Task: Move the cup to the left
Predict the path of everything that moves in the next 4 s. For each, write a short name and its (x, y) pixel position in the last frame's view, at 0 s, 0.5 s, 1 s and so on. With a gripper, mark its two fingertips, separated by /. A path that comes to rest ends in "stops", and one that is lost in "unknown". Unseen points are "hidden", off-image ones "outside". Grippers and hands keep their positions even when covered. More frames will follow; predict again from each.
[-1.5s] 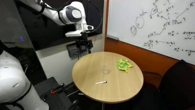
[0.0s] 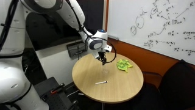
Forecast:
clear plastic cup: (105, 69) (105, 69) (105, 69) (105, 69) (106, 68) (101, 70) (94, 73) (90, 72) (88, 73)
gripper: (104, 65)/(99, 59) (107, 68)/(103, 63) (108, 71)/(105, 67) (108, 70)/(107, 69) (108, 68)/(108, 68) (103, 68)/(103, 68) (96, 72)/(95, 72) (92, 71)/(92, 71) (90, 72)/(90, 72)

